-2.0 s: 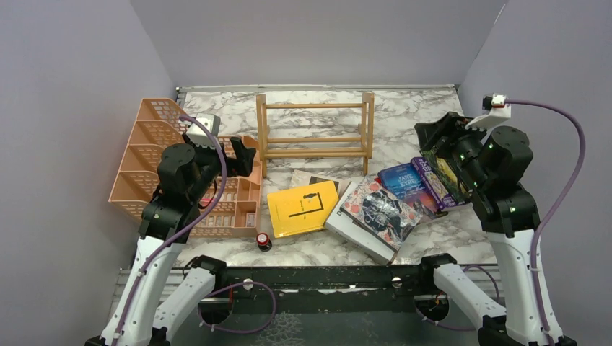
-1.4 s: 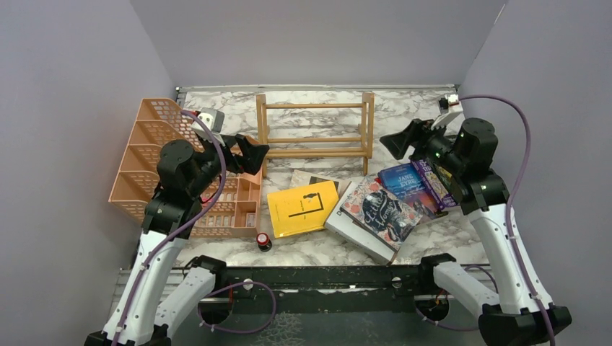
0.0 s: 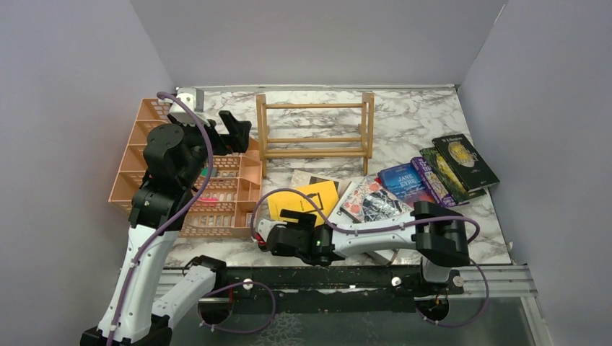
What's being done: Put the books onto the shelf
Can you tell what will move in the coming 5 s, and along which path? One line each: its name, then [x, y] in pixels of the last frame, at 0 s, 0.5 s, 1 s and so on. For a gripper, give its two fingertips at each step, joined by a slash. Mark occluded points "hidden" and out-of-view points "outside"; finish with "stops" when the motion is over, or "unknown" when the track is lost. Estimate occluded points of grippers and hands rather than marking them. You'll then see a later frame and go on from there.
yellow book: [303, 208] [303, 207] [302, 205] [290, 205] [277, 204] [284, 176] [294, 143] [288, 123] [276, 121] [272, 121] [270, 121]
floral Little Women book: [381, 211] [381, 211] [381, 210] [389, 203] [398, 195] [398, 195] [398, 195] [398, 195] hidden hidden hidden
robot's left gripper: [216, 121]/[248, 121] [213, 122]/[245, 121] [214, 123]/[246, 121] [197, 103]/[232, 99] [182, 95]/[220, 90] [163, 94]/[203, 88] [197, 137]/[230, 133] [226, 171]/[253, 169] [231, 176]/[257, 175] stops
robot's right gripper: [295, 238]/[301, 214] [293, 227]/[298, 209] [291, 222]/[294, 210] [274, 210]/[274, 208] [264, 202]/[266, 198] [272, 180]/[275, 176] [297, 129]/[301, 127] [285, 112]/[289, 111] [276, 107]/[280, 107] [265, 108]/[275, 108] [261, 120]/[275, 119]

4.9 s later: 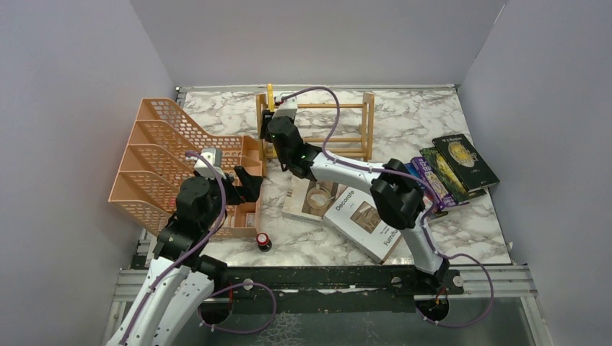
robot's left gripper: [235, 177]/[261, 177] [235, 177]/[261, 177] [231, 179]/[258, 177] [238, 175]/[265, 173] [248, 144]/[270, 140] [257, 138]/[270, 136] [256, 135]/[270, 135] [255, 136]/[268, 136] [252, 131]/[274, 131] [261, 163]/[282, 163] [243, 156]/[267, 154]
robot's right gripper: [261, 121]/[275, 120] [252, 120]/[266, 118] [257, 125]/[274, 123] [305, 144]/[322, 141] [331, 171]/[348, 167] [330, 179]/[346, 174] [329, 181]/[345, 176] [329, 182]/[345, 176] [342, 180]/[361, 174] [355, 186]/[378, 179] [342, 223]/[362, 208]

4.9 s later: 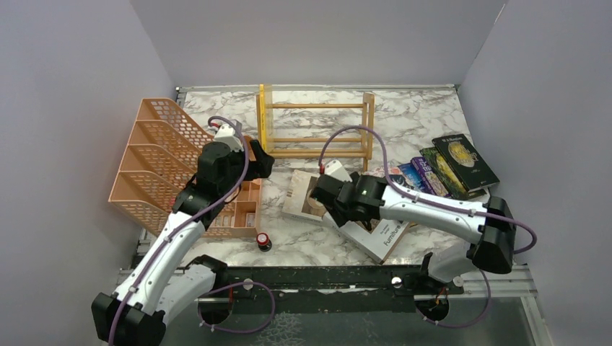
white Decorate book: [366, 222] [366, 222] [366, 221] [365, 220] [365, 217] [368, 210] [370, 204] [373, 200] [369, 184] [344, 155] [316, 120]
robot's left gripper: [250, 159]/[273, 158] [227, 153]/[253, 148] [226, 155]/[253, 149] [228, 155]/[254, 150] [228, 156]/[254, 151] [232, 159]/[257, 155] [236, 162]/[261, 157] [236, 162]/[261, 158] [237, 156]/[262, 150] [235, 150]/[260, 144] [232, 149]/[258, 143]
robot's right gripper: [343, 213]/[364, 200] [352, 247]/[370, 229] [352, 244]/[368, 227] [354, 235]/[364, 224] [351, 223]/[362, 216] [347, 209]/[358, 203] [351, 205]/[370, 197] [358, 199]/[367, 194] [362, 181]/[372, 177] [340, 151]/[350, 148] [309, 116]/[319, 115]

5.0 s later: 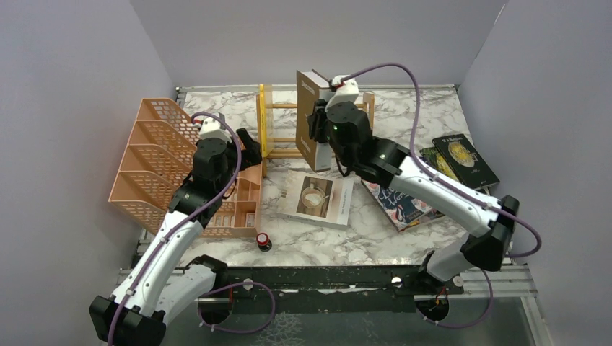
white Decorate book: [316, 119] [299, 115] [287, 114] [283, 117] [279, 119] stops
robot's left gripper: [232, 149]/[258, 143] [233, 150]/[259, 144] [234, 150]/[259, 144] [232, 150]/[257, 144] [232, 150]/[257, 144] [232, 150]/[257, 144] [231, 151]/[257, 144] [251, 162]/[276, 160] [264, 185]/[286, 181] [271, 190]/[291, 185] [281, 198]/[295, 194]
robot's right gripper: [309, 117]/[320, 116] [285, 108]/[295, 108] [280, 111]/[292, 110] [274, 120]/[292, 118] [270, 124]/[283, 122] [265, 127]/[282, 124] [270, 137]/[287, 133] [318, 175]/[337, 172] [340, 201]/[360, 201] [335, 203]/[351, 205] [333, 208]/[343, 210]

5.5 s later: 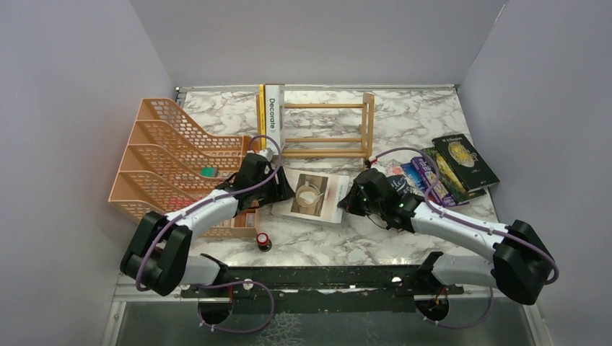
Afternoon tea book with cup cover: [311, 197] [313, 198] [314, 200] [321, 194] [324, 186] [321, 189] [316, 191] [310, 192] [302, 195] [299, 171] [309, 132]
robot's left gripper: [280, 197]/[295, 194] [270, 185]/[292, 180] [272, 191]/[290, 180] [285, 206]/[301, 189] [283, 209]/[296, 189] [293, 202]/[302, 181] [296, 194]/[300, 180] [292, 189]/[295, 180] [281, 195]/[285, 188] [276, 166]/[284, 163] [298, 116]/[311, 116]
robot's right gripper: [340, 204]/[340, 204] [344, 200]/[344, 200] [344, 202]/[344, 202] [348, 198]/[348, 198] [348, 191]/[348, 191] [342, 194]/[342, 194] [340, 196]/[340, 196] [342, 191]/[346, 210] [353, 189]/[363, 204] [356, 185]/[367, 197] [355, 190]/[368, 201]

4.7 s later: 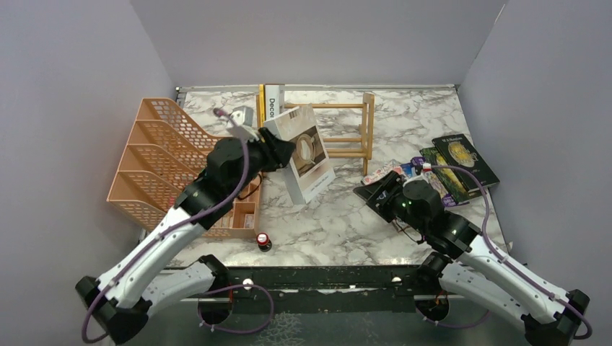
Afternoon tea book with cup cover: [300, 154] [307, 123] [289, 116] stops
floral Little Women book: [402, 199] [402, 199] [402, 199] [402, 199] [402, 199] [402, 199] [402, 199] [400, 199] [393, 197] [381, 194] [351, 182]
robot's left gripper: [282, 145]/[293, 144] [297, 105]/[310, 106] [281, 102]/[294, 103] [281, 102]/[299, 103] [269, 87]/[292, 86] [265, 149]/[289, 148] [266, 167]/[291, 167] [256, 165]/[282, 164] stops
robot's right gripper: [356, 188]/[368, 200] [355, 190]/[368, 201] [350, 195]/[364, 205] [346, 198]/[361, 207] [347, 198]/[362, 205] [361, 177]/[386, 182] [362, 187]/[389, 184] [375, 202]/[400, 195] [380, 208]/[400, 197] [384, 199]/[388, 196] [348, 185]/[354, 183]

